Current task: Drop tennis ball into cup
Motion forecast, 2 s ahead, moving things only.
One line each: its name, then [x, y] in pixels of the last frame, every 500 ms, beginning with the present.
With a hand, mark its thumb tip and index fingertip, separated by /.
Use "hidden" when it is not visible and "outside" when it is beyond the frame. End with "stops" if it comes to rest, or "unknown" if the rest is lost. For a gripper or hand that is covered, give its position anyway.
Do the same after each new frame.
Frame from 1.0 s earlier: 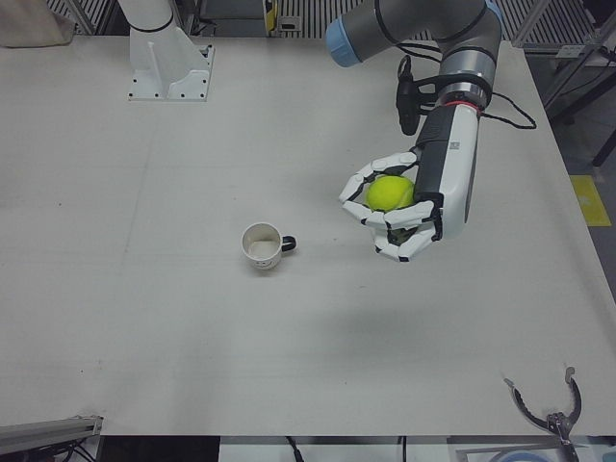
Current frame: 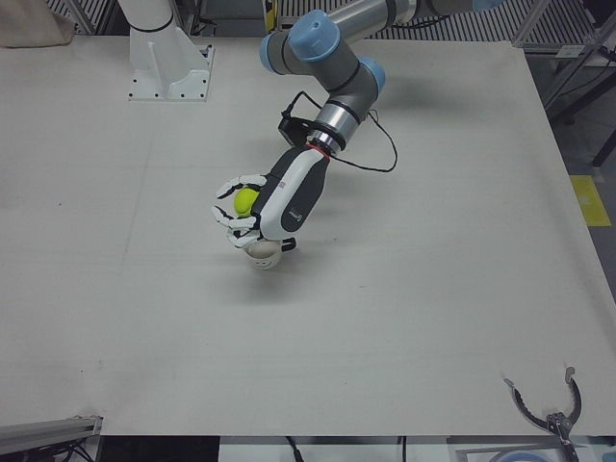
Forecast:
yellow-green tennis ball: [248, 202] [249, 204] [249, 206] [251, 213] [261, 236]
white five-fingered robot hand: [218, 196]/[214, 208] [219, 196]/[211, 226] [221, 195]/[208, 245] [220, 192]/[205, 258] [210, 184]/[200, 257]

